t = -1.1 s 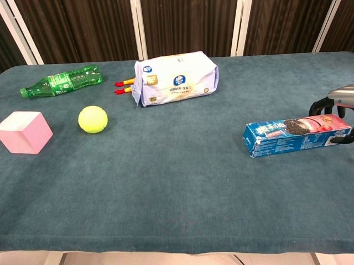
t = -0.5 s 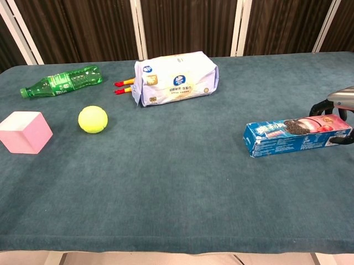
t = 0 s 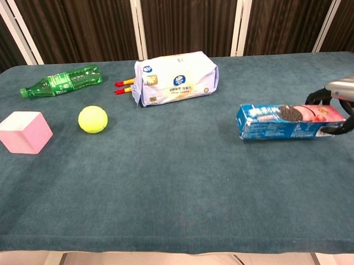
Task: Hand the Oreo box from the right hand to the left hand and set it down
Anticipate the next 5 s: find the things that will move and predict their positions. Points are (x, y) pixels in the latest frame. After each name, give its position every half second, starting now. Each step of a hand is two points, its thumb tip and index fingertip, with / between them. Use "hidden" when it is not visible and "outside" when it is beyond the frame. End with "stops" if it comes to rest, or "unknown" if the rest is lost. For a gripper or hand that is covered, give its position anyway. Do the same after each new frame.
blue and pink Oreo box: (290, 121) (257, 85) (200, 94) (172, 88) (169, 87) (170, 96) (166, 102) (166, 98) (160, 92) (110, 77) (31, 54)
left robot hand: outside (3, 161)/(26, 83) (50, 131)/(79, 60) (101, 122)/(120, 51) (129, 121)/(139, 51) (144, 116)/(147, 53) (143, 113)/(150, 73) (135, 104)/(142, 89) (124, 95)/(128, 84) outside outside
right robot hand: (320, 130)/(306, 107) (293, 98)/(277, 69) (240, 103)/(224, 76) (215, 102)/(200, 74) (212, 102)/(198, 74) (211, 105)/(197, 78) (209, 107)/(193, 81) (210, 103)/(195, 78) (228, 94)/(208, 60) outside outside

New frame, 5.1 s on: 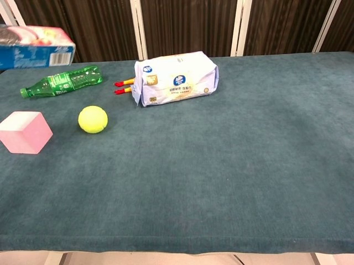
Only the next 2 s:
blue and pink Oreo box: (10, 47) (17, 104) (42, 149) (43, 156) (43, 160)

